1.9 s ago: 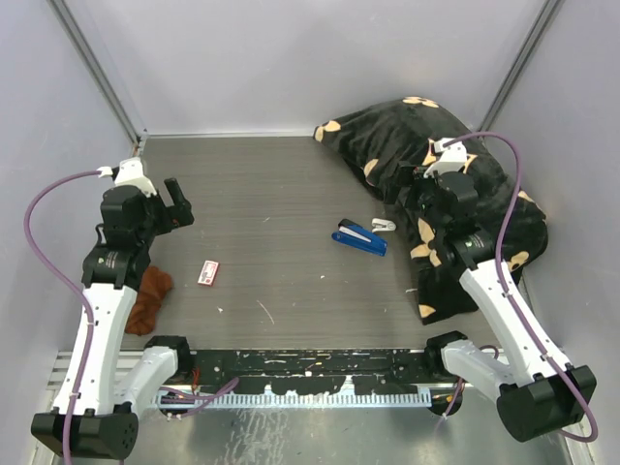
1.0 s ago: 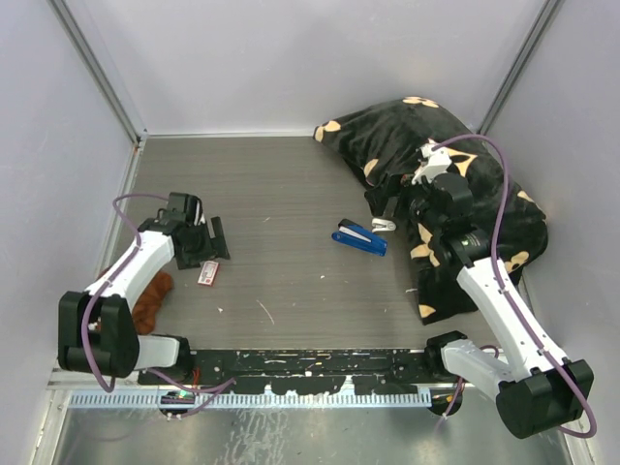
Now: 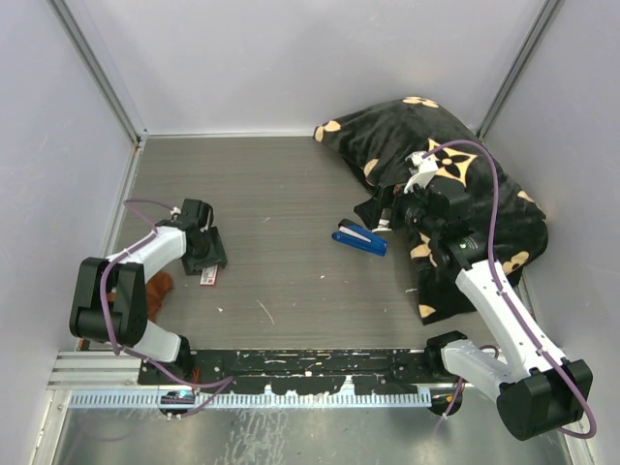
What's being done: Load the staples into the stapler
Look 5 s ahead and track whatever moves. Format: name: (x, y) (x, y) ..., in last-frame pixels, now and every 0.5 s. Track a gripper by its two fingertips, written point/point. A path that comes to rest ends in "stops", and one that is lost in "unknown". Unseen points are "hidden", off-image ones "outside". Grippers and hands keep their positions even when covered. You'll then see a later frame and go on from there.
red and white staple box: (209, 273) (222, 270) (254, 256) (275, 265) (274, 274) hidden (287, 276) stops
robot's left gripper: (202, 272)/(223, 265) (205, 277)/(217, 274) (250, 249)/(262, 251) (270, 266)/(279, 273) (265, 271)/(280, 286) (266, 281)/(274, 290) (266, 269)/(288, 290) (260, 280)/(282, 279) (268, 278)/(287, 273) (276, 273)/(294, 276) (279, 273)/(292, 279)
robot's right gripper: (357, 208)/(385, 202) (356, 208)/(385, 202) (340, 226)/(363, 227) (335, 246)/(351, 253) (327, 256)/(343, 261) (327, 259)/(340, 263) (325, 260)/(337, 262) (301, 256)/(311, 256) (292, 267)/(300, 267) (291, 267)/(297, 267) (290, 269)/(295, 269)

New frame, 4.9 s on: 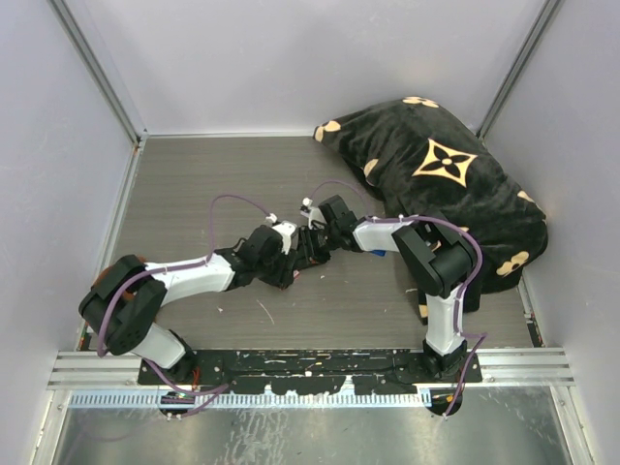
tray of grey staples: hidden hidden hidden hidden hidden hidden (287, 281) (281, 278) (265, 264) (262, 252) (263, 248)
robot's left gripper: (278, 273)/(293, 279) (281, 274)/(292, 279) (280, 273)/(296, 281) (266, 271)/(285, 271) (267, 289)/(277, 286) (265, 287)/(275, 284) (265, 284)/(274, 281) (269, 278)/(271, 278) (250, 262)/(251, 261) (234, 241)/(254, 242) (216, 209)/(251, 207)
robot's right gripper: (291, 269)/(295, 269) (289, 269)/(293, 270) (290, 271)/(292, 272) (294, 276)/(295, 276) (295, 274)/(296, 274) (296, 273)/(297, 274) (297, 274)/(298, 274) (299, 270)/(301, 270) (302, 266)/(305, 267) (306, 254)/(323, 253) (349, 229)/(373, 227)

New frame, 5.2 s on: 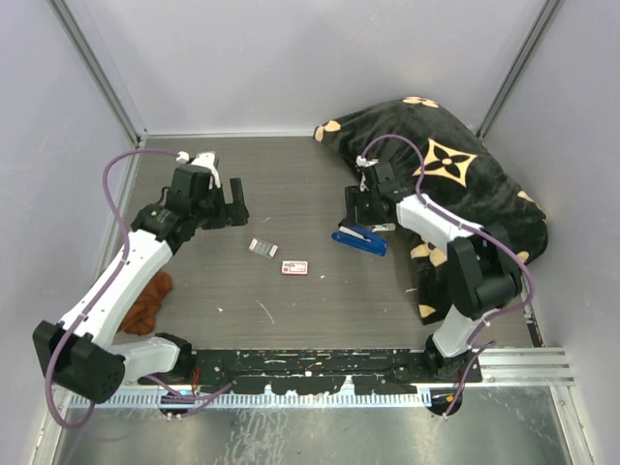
red and white staple box: (294, 267) (294, 267) (294, 267) (294, 266) (289, 261) (285, 260) stops
blue stapler: (359, 238) (359, 238) (357, 242) (343, 262) (330, 294) (327, 304) (325, 311) stops
robot's left gripper: (212, 217)/(248, 213) (209, 237)/(244, 231) (210, 244)/(244, 237) (237, 259)/(263, 248) (257, 272)/(281, 261) (258, 293)/(282, 281) (277, 298)/(297, 288) (285, 300)/(303, 289) (294, 299)/(309, 291) stops
robot's right gripper: (348, 223)/(369, 221) (339, 223)/(359, 218) (337, 226)/(349, 222) (326, 239)/(334, 234) (315, 268)/(324, 264) (308, 285)/(328, 276) (324, 297)/(340, 293) (318, 301)/(328, 299) stops

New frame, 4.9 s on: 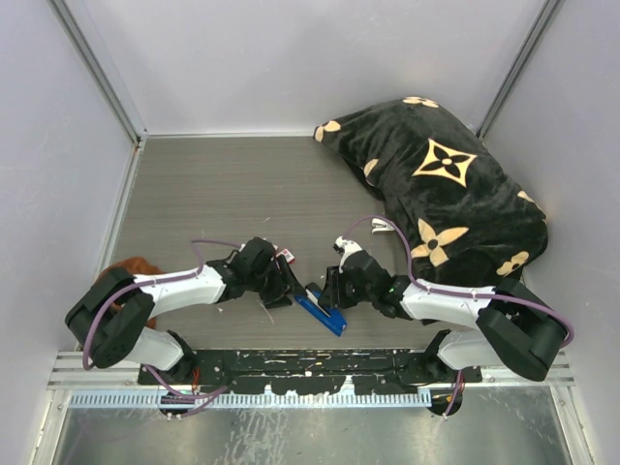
blue stapler: (322, 310) (319, 314) (315, 317) (313, 314) (313, 307) (313, 300) (315, 296) (316, 300) (315, 305) (315, 308) (301, 296)
robot's left gripper: (292, 302)/(306, 293) (298, 299)/(304, 295) (296, 300)/(300, 297) (294, 300)/(298, 298) (291, 297)/(294, 296) (278, 267)/(293, 261) (281, 281)/(293, 275) (284, 287)/(295, 280) (288, 288)/(294, 285) (293, 290)/(294, 289) (270, 278)/(271, 277)
robot's right gripper: (319, 300)/(328, 298) (319, 301)/(329, 298) (316, 297)/(337, 293) (308, 301)/(326, 301) (302, 304)/(308, 303) (309, 289)/(316, 283) (312, 287)/(319, 278) (312, 294)/(318, 284) (308, 296)/(314, 287) (305, 296)/(311, 287) (319, 281)/(325, 273)

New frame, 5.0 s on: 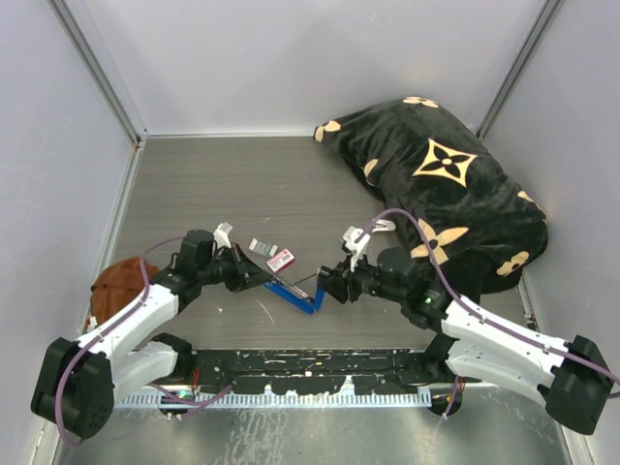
blue stapler: (300, 294) (301, 294) (301, 297) (301, 300) (301, 302) (301, 302) (301, 305) (309, 303) stops
robot's left gripper: (269, 278)/(270, 277) (256, 281)/(257, 280) (254, 284)/(255, 283) (254, 287)/(255, 286) (254, 288)/(255, 287) (248, 292)/(253, 288) (230, 309)/(248, 294) (214, 298)/(236, 279) (218, 288)/(242, 271) (207, 231)/(238, 226) (248, 283)/(269, 280)
robot's right gripper: (320, 282)/(327, 274) (341, 288)/(354, 282) (356, 269)/(380, 268) (341, 286)/(365, 286) (340, 297)/(356, 301) (341, 297)/(348, 300) (343, 298)/(350, 301) (351, 295)/(359, 297) (360, 280)/(385, 284) (358, 250)/(388, 249) (338, 282)/(356, 281)

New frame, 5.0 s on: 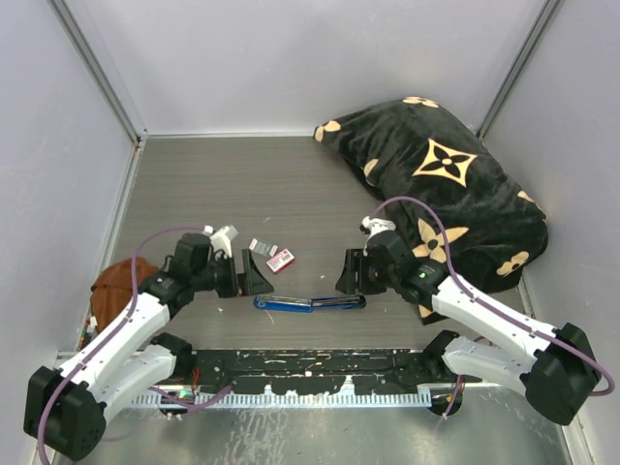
small white staple remover: (384, 226) (384, 226) (384, 226) (384, 226) (384, 226) hidden (383, 226) (370, 241) (353, 262) stops
robot's left gripper: (250, 289)/(272, 286) (263, 290)/(281, 286) (263, 297)/(281, 291) (263, 297)/(281, 291) (260, 288)/(280, 283) (223, 232)/(250, 227) (205, 233)/(237, 232) (202, 240)/(235, 240) (200, 240)/(233, 240) (199, 240)/(232, 241) (205, 241)/(238, 240)
robot's right gripper: (337, 286)/(356, 285) (329, 293)/(344, 293) (325, 295)/(338, 295) (333, 305)/(347, 305) (334, 286)/(354, 286) (353, 230)/(380, 231) (361, 220)/(387, 218) (343, 242)/(366, 240) (344, 245)/(369, 243) (342, 253)/(363, 256) (348, 259)/(359, 261)

